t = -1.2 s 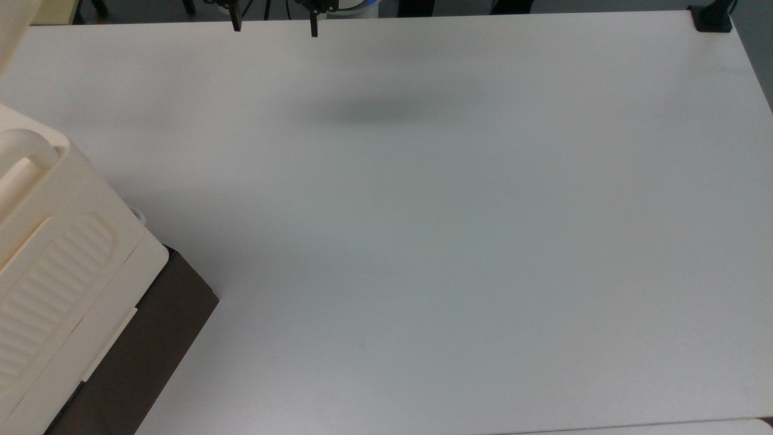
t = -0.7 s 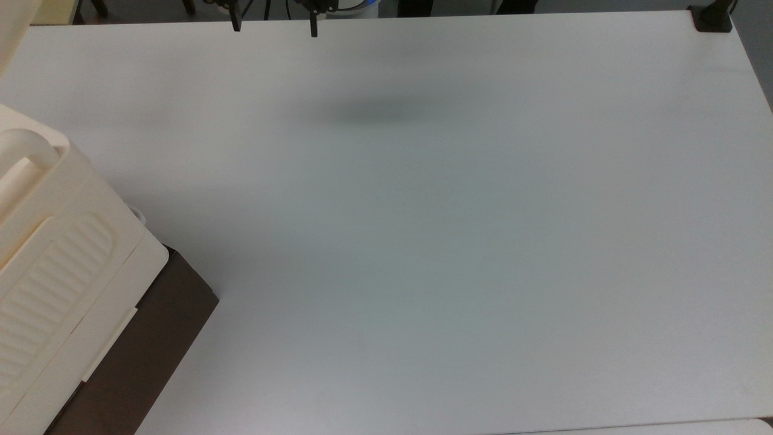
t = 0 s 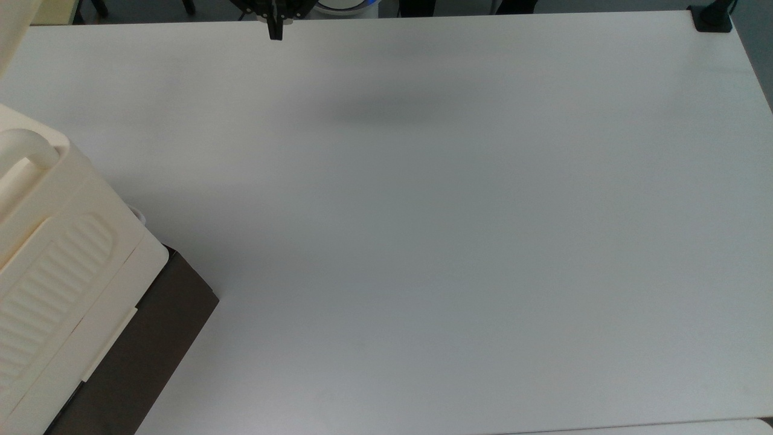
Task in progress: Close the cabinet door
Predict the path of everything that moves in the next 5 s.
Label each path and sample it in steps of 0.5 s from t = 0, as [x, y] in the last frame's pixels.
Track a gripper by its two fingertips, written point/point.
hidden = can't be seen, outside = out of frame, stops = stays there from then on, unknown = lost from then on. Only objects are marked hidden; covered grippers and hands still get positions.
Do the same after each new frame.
cream plastic cabinet door: [10, 27] [10, 27] [10, 27] [10, 27] [10, 27] [10, 27] [14, 28] [32, 35] [55, 56] [60, 120] [51, 157]
gripper: [276, 35]/[281, 36] [231, 2]/[232, 2] outside outside outside outside outside outside outside outside outside

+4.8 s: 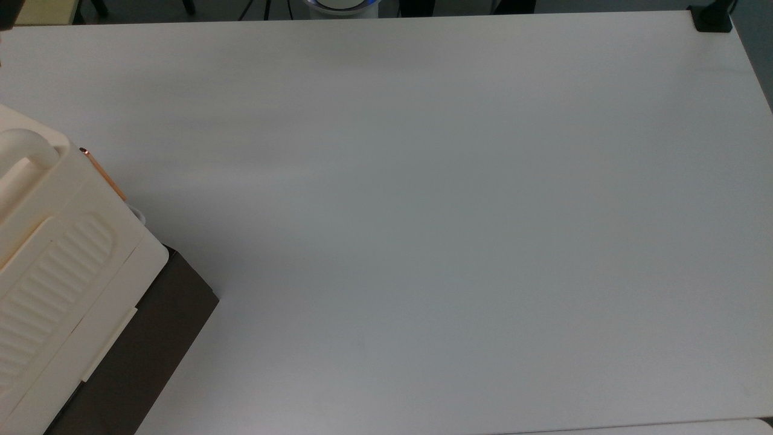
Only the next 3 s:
gripper: outside outside outside [85, 132]/[86, 132] [212, 81]/[213, 81] [282, 37]/[283, 37] [258, 27]/[311, 32]

